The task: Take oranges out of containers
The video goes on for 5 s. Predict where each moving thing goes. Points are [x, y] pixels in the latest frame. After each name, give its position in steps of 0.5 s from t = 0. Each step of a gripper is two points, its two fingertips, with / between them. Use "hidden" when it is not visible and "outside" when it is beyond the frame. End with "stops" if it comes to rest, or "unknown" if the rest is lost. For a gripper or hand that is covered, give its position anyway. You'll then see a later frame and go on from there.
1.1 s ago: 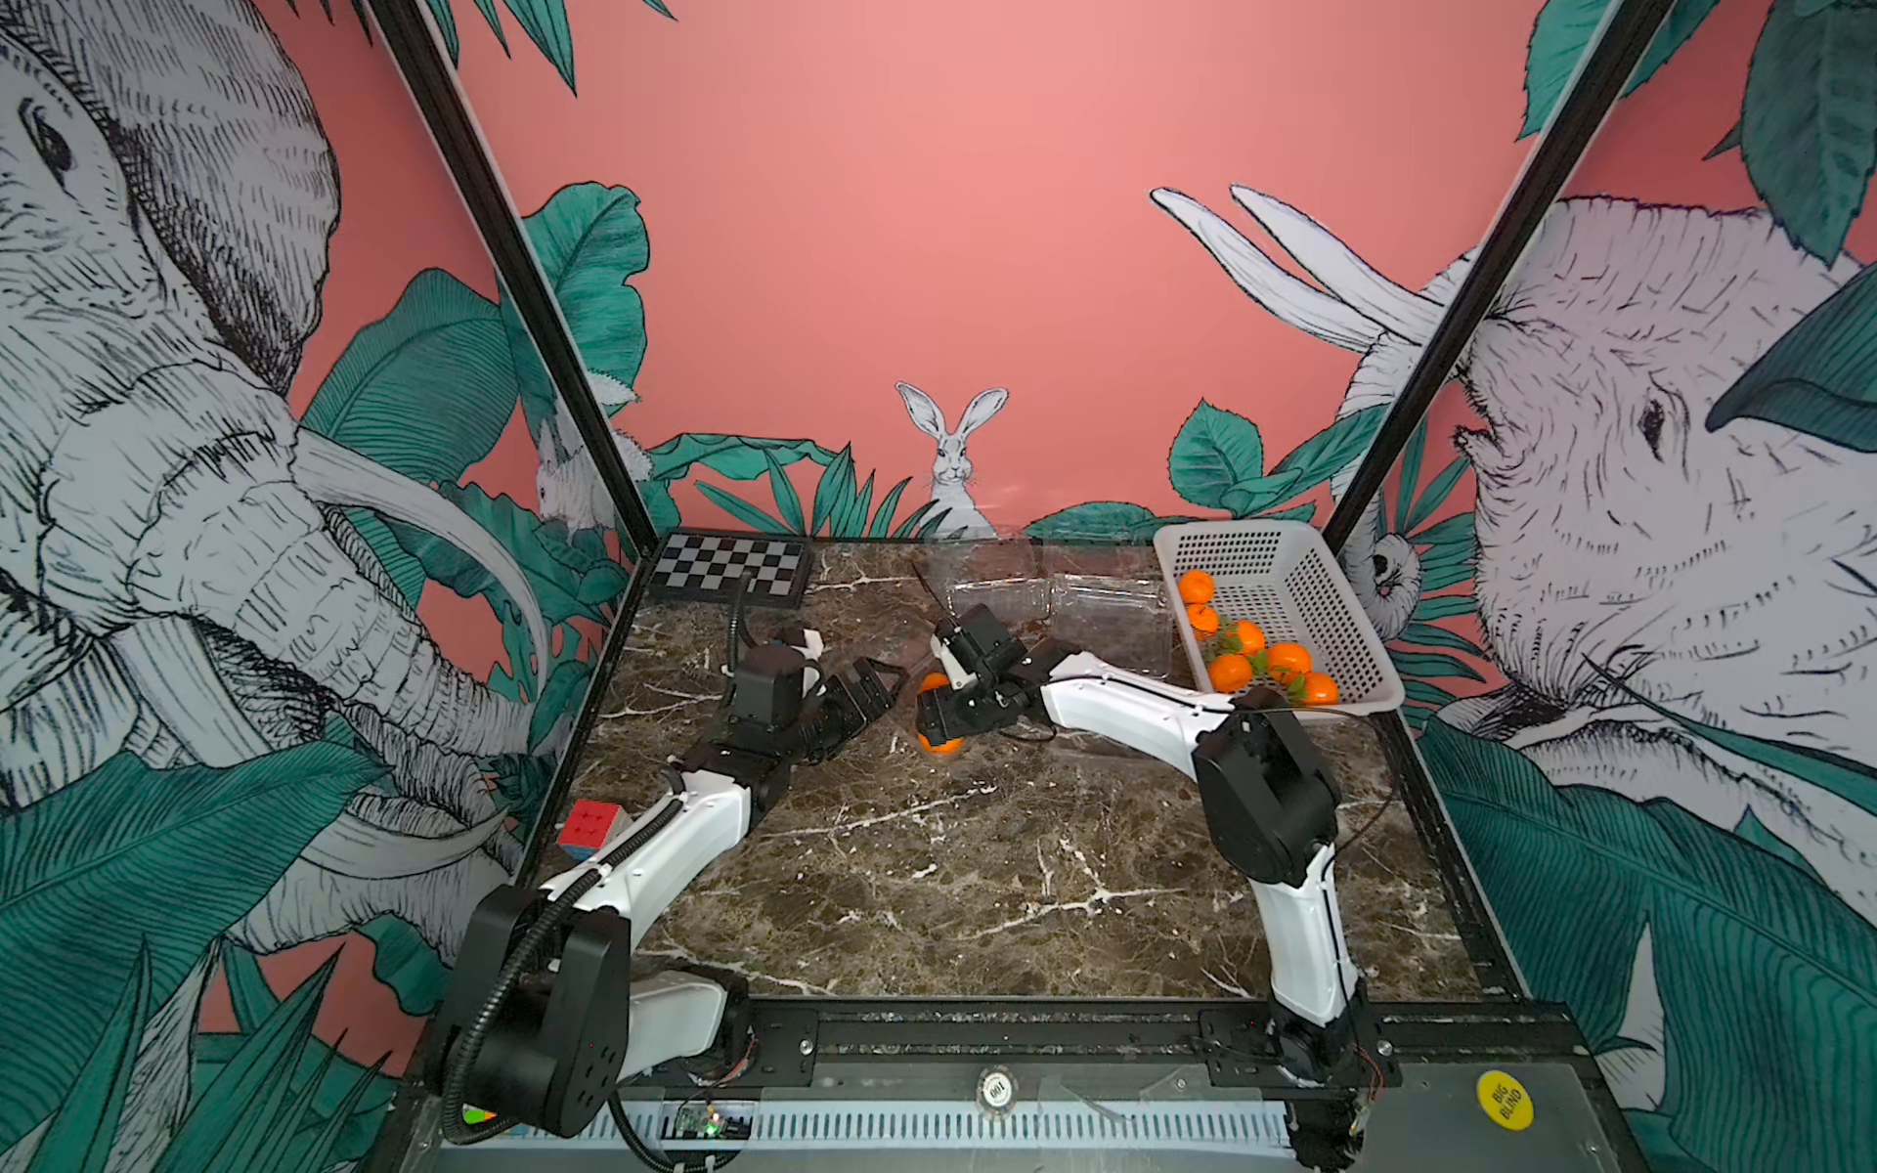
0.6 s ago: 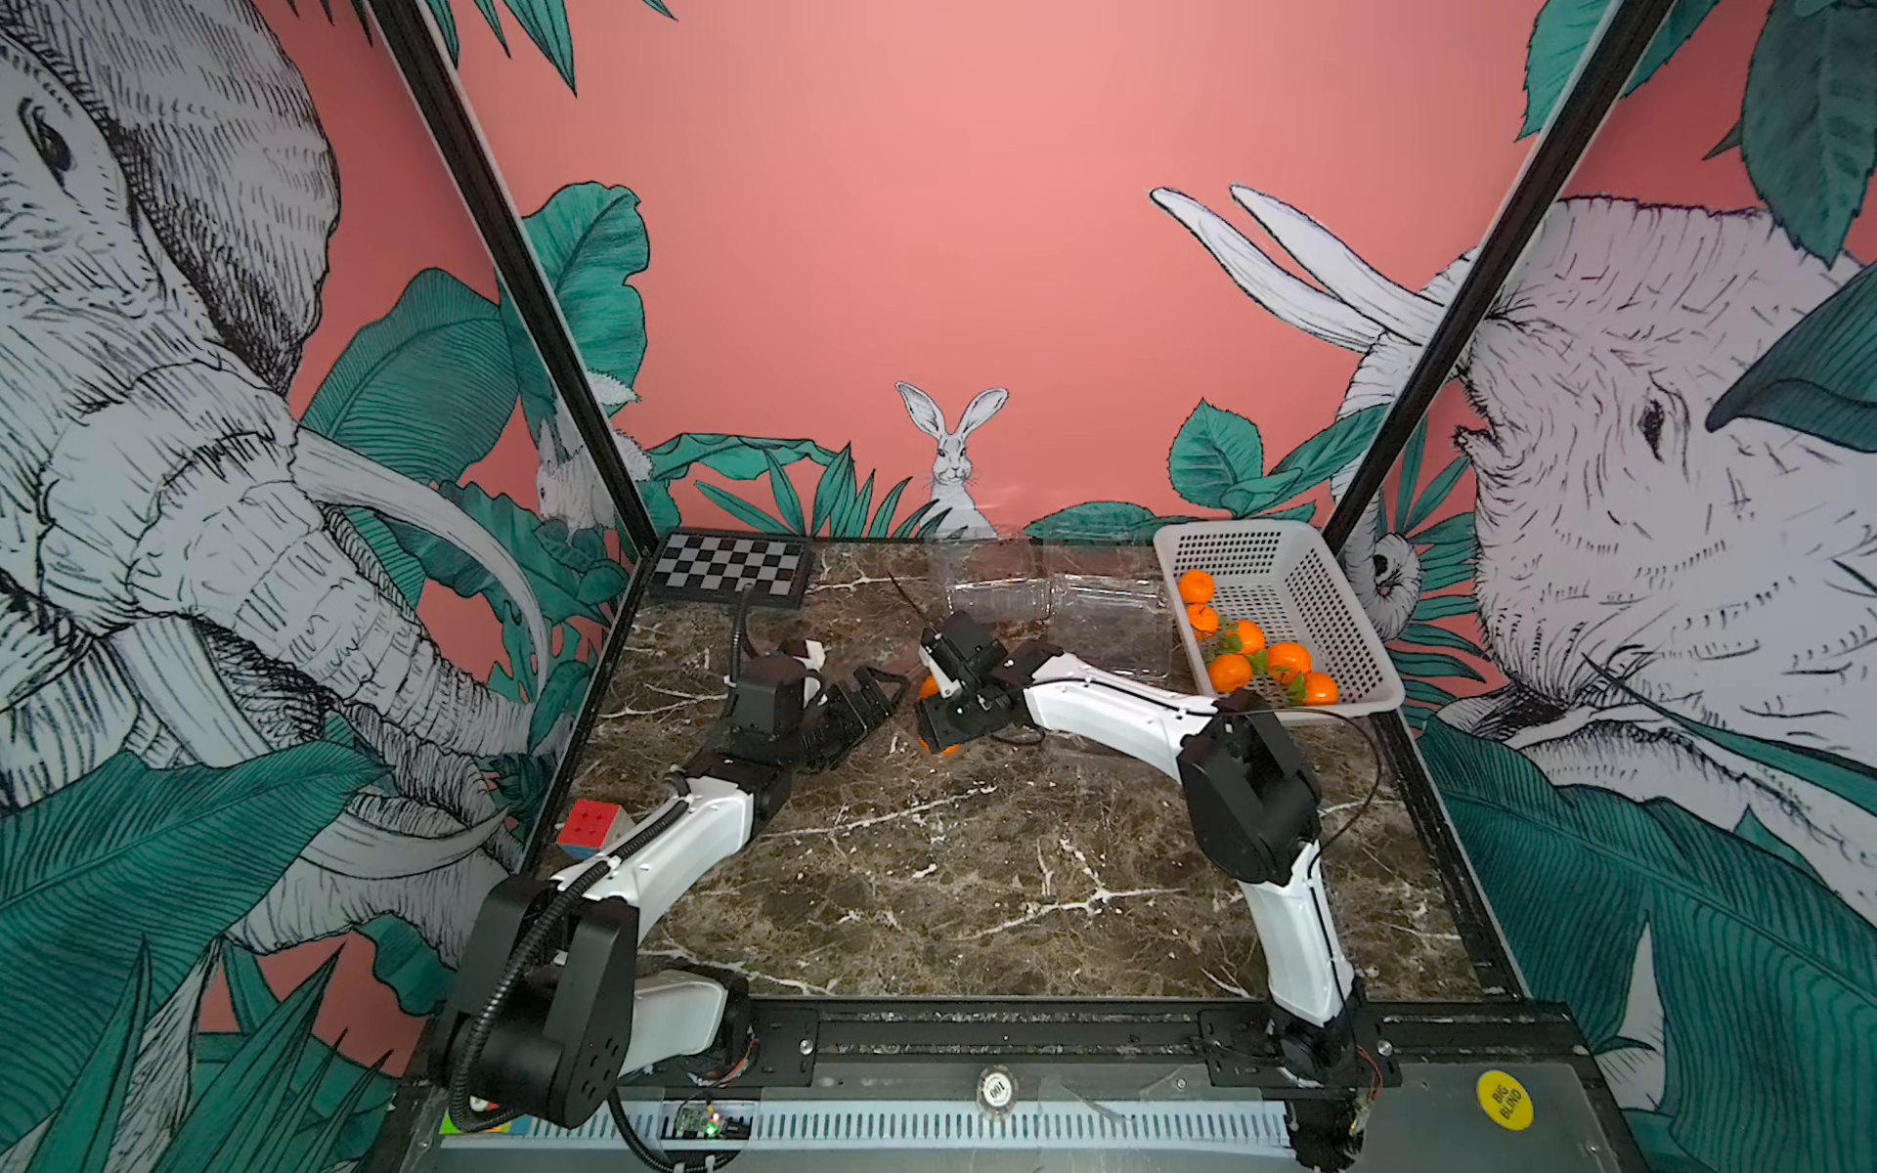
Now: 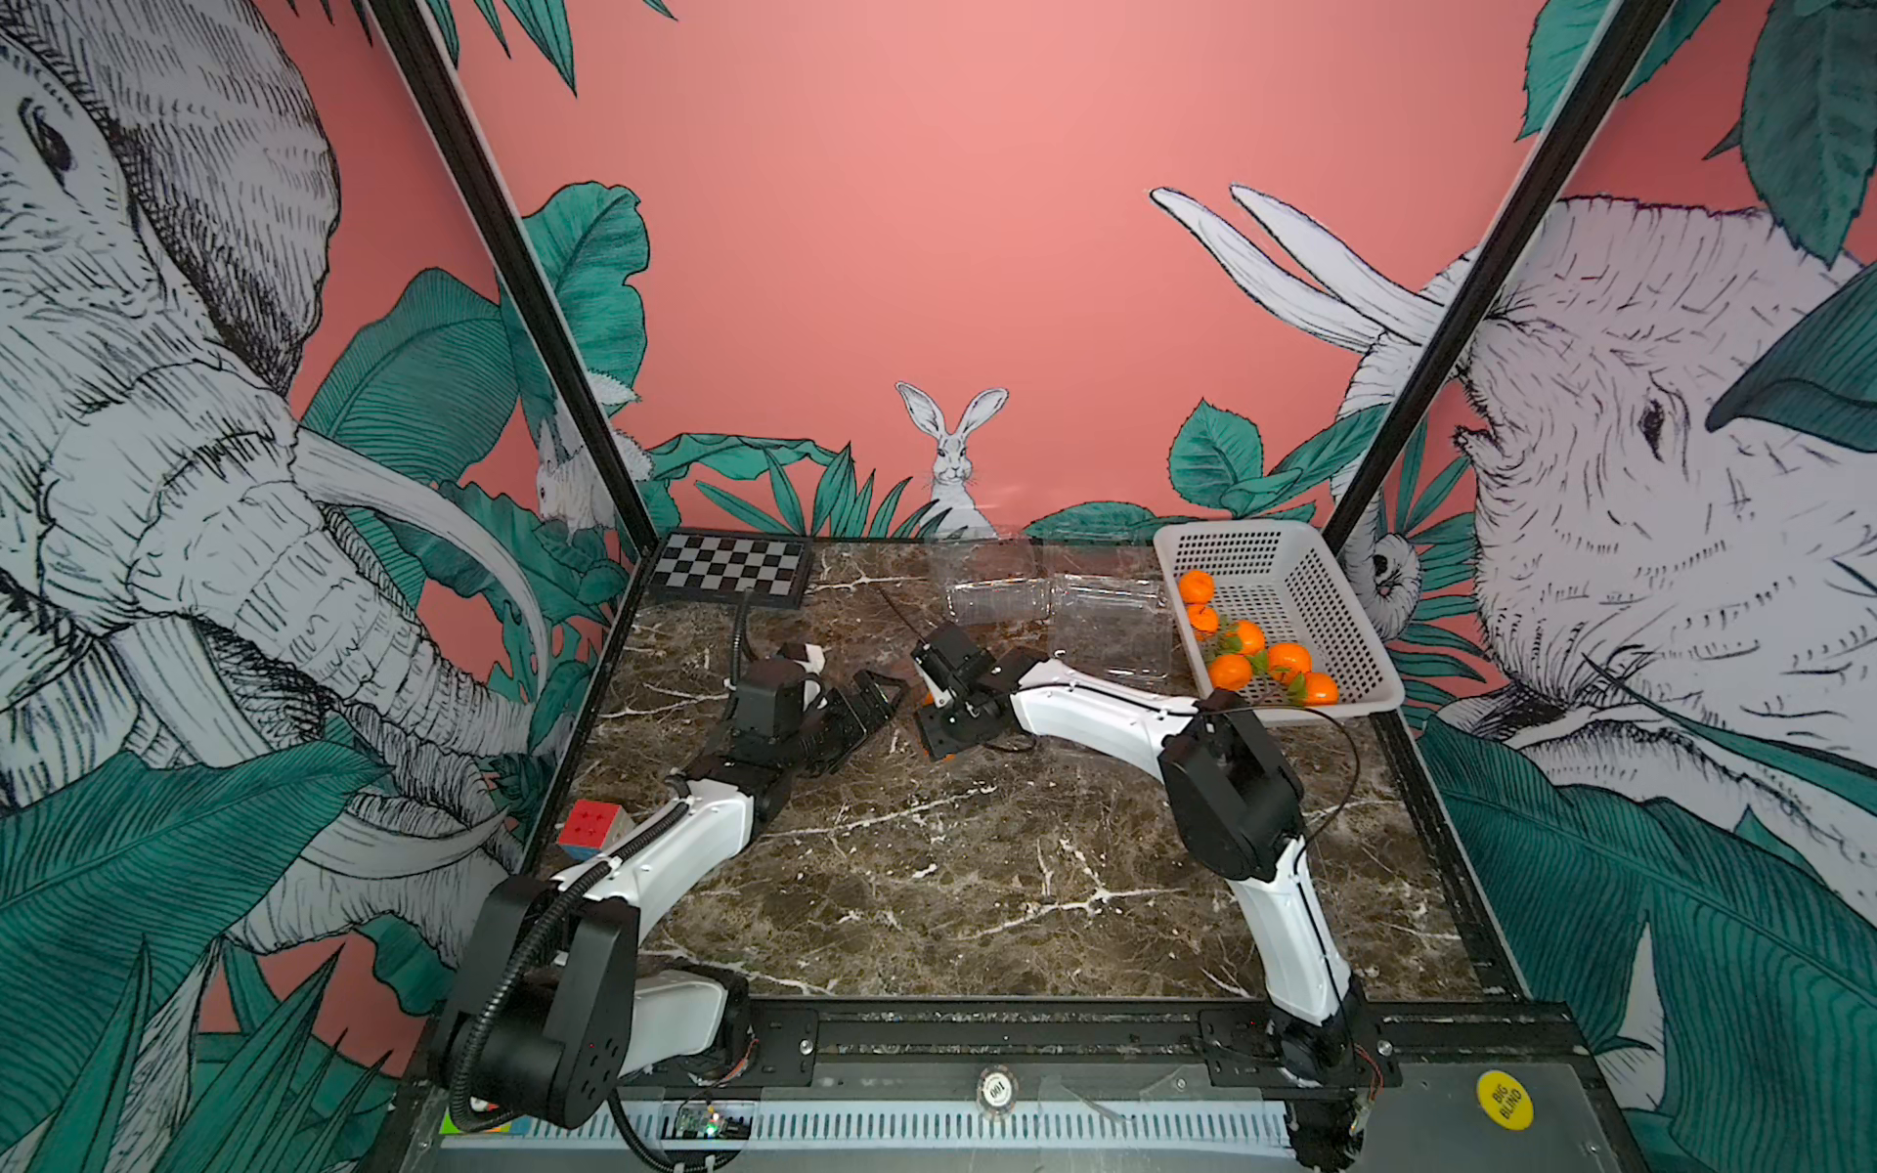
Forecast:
orange: hidden [938, 713] [981, 677] [1066, 612] [1140, 572] [1203, 586] [1245, 597] [1232, 604] stops
left gripper: [889, 713]/[909, 683] [886, 713]/[905, 683] [917, 701]/[934, 670] [992, 676]/[1007, 643] [1054, 659]/[1069, 625] [1102, 658]/[1117, 625] [1139, 657]/[1153, 625] [1139, 656]/[1153, 624] [1107, 649]/[1119, 617] [907, 638]/[906, 601] [791, 695]/[781, 668]
right gripper: [935, 757]/[921, 721] [935, 739]/[923, 699] [981, 697]/[971, 656] [1066, 632]/[1061, 591] [1140, 591]/[1139, 552] [1201, 597]/[1208, 565] [1246, 599]/[1257, 571] [1244, 592]/[1256, 557] [1251, 590]/[1263, 557] [1237, 648]/[1254, 616] [1239, 728]/[1257, 700]

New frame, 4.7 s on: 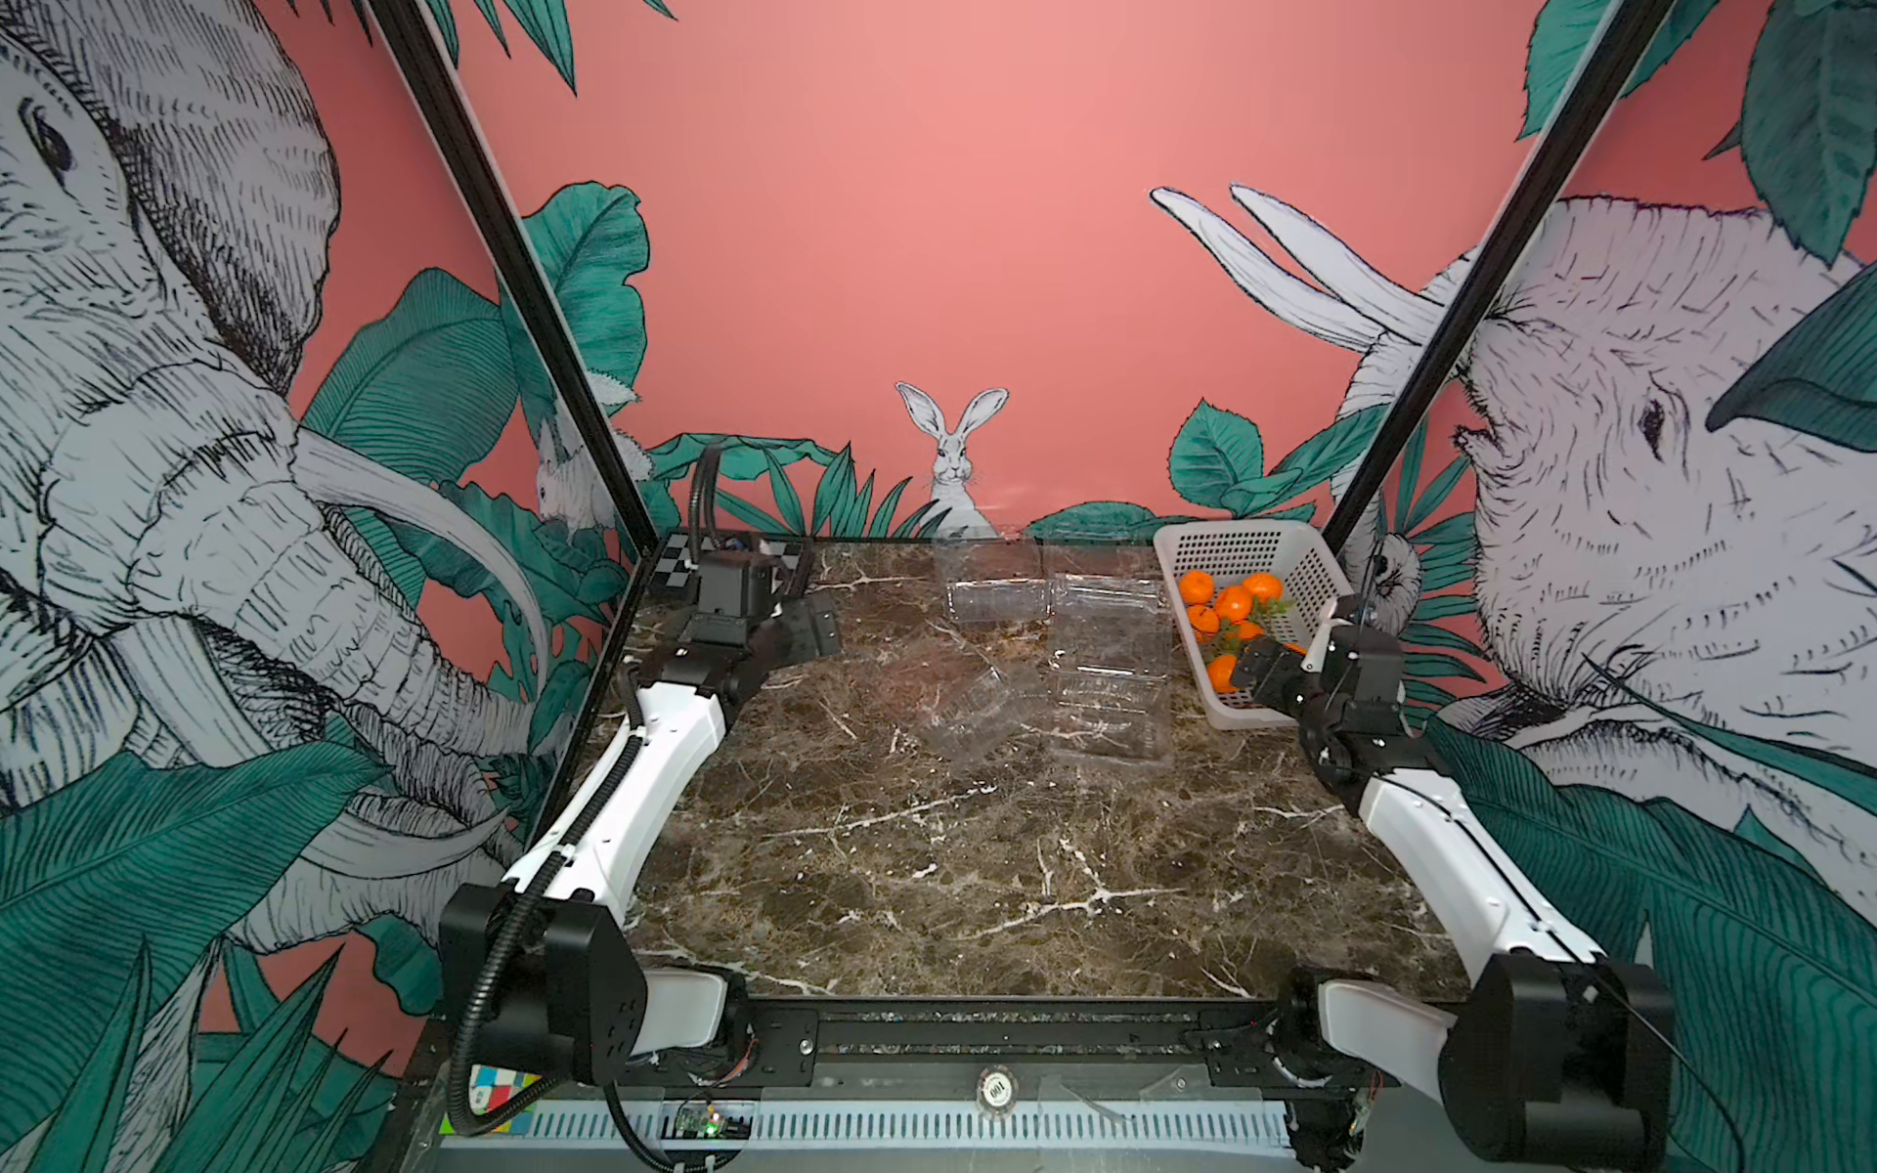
left gripper: [836, 648]/[830, 613] [768, 718]/[757, 695] [774, 707]/[740, 703] stops
right gripper: [1235, 683]/[1249, 651] [1241, 751]/[1261, 724] [1238, 753]/[1272, 733] [1239, 750]/[1276, 733] [1240, 750]/[1278, 735] [1238, 749]/[1276, 735] [1239, 734]/[1279, 724] [1241, 718]/[1282, 713] stops

